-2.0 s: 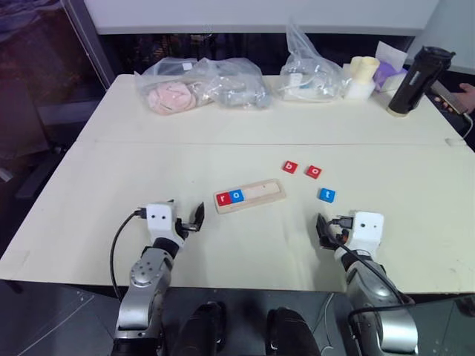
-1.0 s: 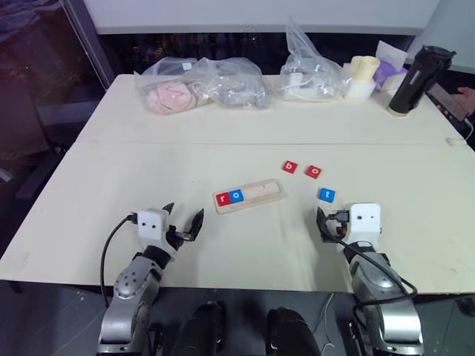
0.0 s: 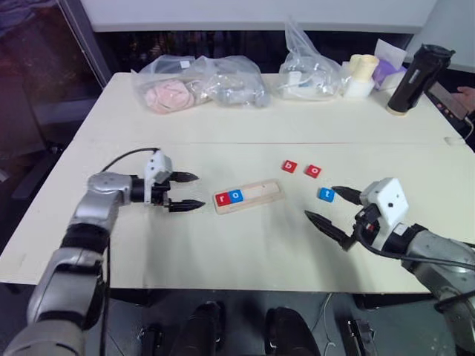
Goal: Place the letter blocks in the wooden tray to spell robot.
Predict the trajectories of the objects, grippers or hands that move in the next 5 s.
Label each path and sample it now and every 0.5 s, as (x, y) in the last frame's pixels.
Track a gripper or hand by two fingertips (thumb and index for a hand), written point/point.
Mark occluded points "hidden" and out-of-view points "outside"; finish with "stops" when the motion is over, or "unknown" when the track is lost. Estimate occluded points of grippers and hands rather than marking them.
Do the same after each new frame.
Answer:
wooden tray: (249, 196) (249, 195) (249, 194) (250, 194) (251, 195) (251, 194) (256, 207) (269, 227) (277, 234) (276, 235) (272, 234)
red letter r block: (223, 199) (223, 198) (223, 197) (224, 197) (225, 197) (226, 196) (230, 206) (240, 223) (246, 230) (244, 231) (241, 231)
blue letter o block: (235, 196) (236, 195) (237, 194) (237, 194) (238, 194) (239, 194) (244, 205) (255, 223) (261, 231) (260, 231) (256, 231)
left gripper: (199, 178)/(206, 203) (214, 181)/(219, 206) (224, 185)/(229, 210) (225, 186)/(230, 212) (225, 186)/(231, 212) (224, 187)/(231, 211) (229, 197)/(234, 222) (240, 213)/(242, 240) (246, 219)/(248, 247) (241, 220)/(242, 250) (232, 219)/(231, 251)
right gripper: (304, 211)/(331, 187) (308, 209)/(337, 186) (307, 207)/(338, 185) (305, 206)/(337, 185) (306, 203)/(339, 184) (306, 202)/(338, 182) (306, 201)/(338, 181) (306, 200)/(338, 181) (303, 203)/(335, 182) (300, 202)/(331, 182) (297, 200)/(327, 179)
human hand: (458, 88)/(452, 95) (456, 92)/(452, 97) (454, 94)/(451, 98) (455, 95)/(452, 99) (456, 98)/(452, 102) (455, 97)/(449, 102) (450, 98)/(452, 104) (456, 98)/(452, 103) (456, 99)/(452, 103) (451, 95)/(448, 100) (443, 88)/(442, 96)

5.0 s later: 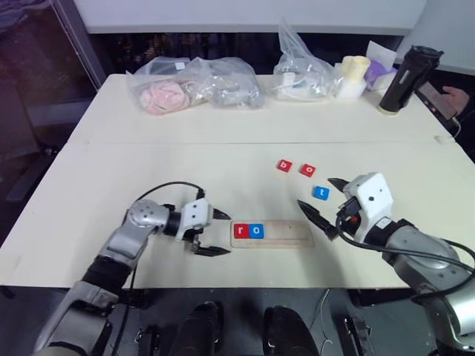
wooden tray: (272, 234) (271, 234) (269, 233) (267, 233) (265, 231) (261, 231) (263, 231) (267, 232) (270, 233) (274, 235) (274, 235)
red letter r block: (241, 231) (240, 231) (239, 231) (237, 231) (235, 230) (232, 230) (233, 230) (237, 230) (240, 231) (244, 231) (245, 231)
red letter b block: (284, 165) (283, 164) (283, 164) hidden hidden hidden (307, 156) (334, 213) (341, 232) (348, 239) (348, 239)
red letter o block: (307, 170) hidden hidden (306, 166) hidden hidden (301, 161) (304, 162) (307, 163) (313, 165) (314, 164)
blue letter t block: (321, 193) hidden hidden hidden hidden hidden (312, 188) (315, 189) (319, 190) (325, 192) (325, 193)
left gripper: (232, 219)/(231, 251) (214, 199)/(217, 232) (206, 187)/(213, 219) (206, 183)/(215, 214) (207, 184)/(217, 214) (208, 183)/(218, 214) (213, 185)/(223, 216) (219, 190)/(227, 220) (220, 190)/(228, 221) (221, 191)/(229, 223) (222, 198)/(227, 233)
right gripper: (297, 200)/(327, 179) (280, 173)/(313, 160) (265, 156)/(299, 150) (264, 158)/(295, 156) (267, 162)/(291, 159) (270, 162)/(286, 160) (299, 159)/(315, 156) (328, 217)/(341, 209) (334, 235)/(348, 221) (336, 234)/(354, 205) (350, 247)/(347, 210)
human hand: (443, 88)/(442, 96) (442, 86)/(440, 93) (441, 86)/(439, 92) (439, 87)/(436, 90) (430, 85)/(428, 90) (426, 85)/(424, 89) (432, 82)/(429, 86) (434, 82)/(434, 88) (440, 83)/(439, 90) (448, 87)/(447, 94) (448, 87)/(446, 93)

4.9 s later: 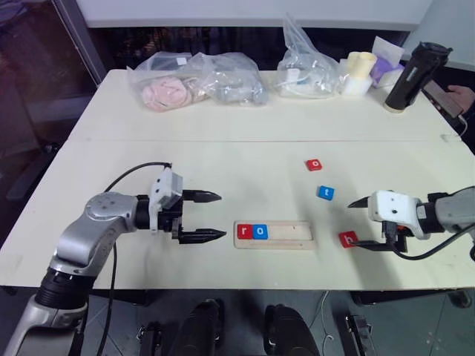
red letter b block: (349, 239) (346, 238) (334, 233) (295, 216) (280, 226) (276, 228) (276, 229) (275, 230) (275, 230) (271, 230) (269, 231)
right gripper: (350, 243)/(347, 206) (349, 256)/(345, 224) (333, 241)/(333, 224) (294, 224)/(293, 207) (278, 234)/(278, 217) (274, 236)/(274, 220) (273, 245)/(272, 216) (282, 233)/(283, 199) (285, 230)/(287, 196) (281, 235)/(283, 201) (286, 197)/(302, 172)

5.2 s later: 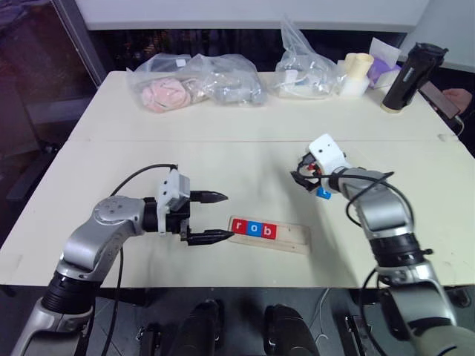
red letter o block: (312, 164) (310, 164) (318, 170) (352, 204) (346, 232) (345, 237) (346, 236) (344, 234) (312, 234) (287, 234) (287, 233)
right gripper: (290, 172)/(315, 152) (299, 164)/(324, 156) (310, 172)/(326, 167) (343, 206)/(358, 200) (337, 234)/(353, 221) (336, 236)/(353, 205) (345, 249)/(347, 219) (341, 243)/(344, 226) (310, 243)/(311, 226) (284, 244)/(285, 225) (284, 246)/(285, 220)

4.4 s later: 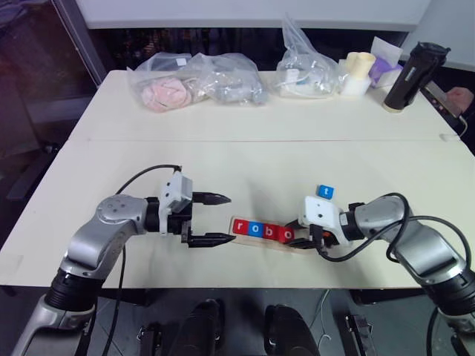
blue letter t block: (325, 192) (325, 192) (325, 191) hidden hidden hidden hidden (324, 191) (322, 191) hidden (341, 222)
right gripper: (284, 243)/(285, 225) (284, 246)/(285, 221) (284, 248)/(284, 216) (287, 237)/(290, 204) (293, 218)/(300, 188) (301, 206)/(316, 186) (309, 195)/(332, 183) (315, 187)/(344, 184) (313, 191)/(331, 188) (329, 200)/(347, 197) (332, 223)/(349, 218)
human hand: (449, 91)/(447, 96) (448, 92)/(446, 96) (447, 93)/(445, 96) (445, 92)/(445, 96) (443, 90)/(445, 96) (444, 91)/(446, 96) (444, 91)/(446, 96) (444, 90)/(445, 96) (439, 91)/(441, 96) (445, 88)/(445, 94) (441, 92)/(442, 96)

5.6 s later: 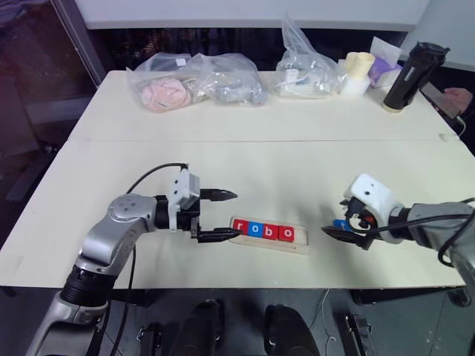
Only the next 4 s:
blue letter t block: (341, 226) (343, 227) (339, 225) (327, 224) (311, 232) (305, 236) (302, 236) stops
right gripper: (321, 228)/(340, 202) (340, 238)/(345, 210) (337, 239)/(341, 213) (325, 232)/(327, 216) (309, 241)/(311, 224) (302, 245)/(304, 227) (300, 247)/(301, 223) (298, 249)/(299, 219) (298, 245)/(300, 212)

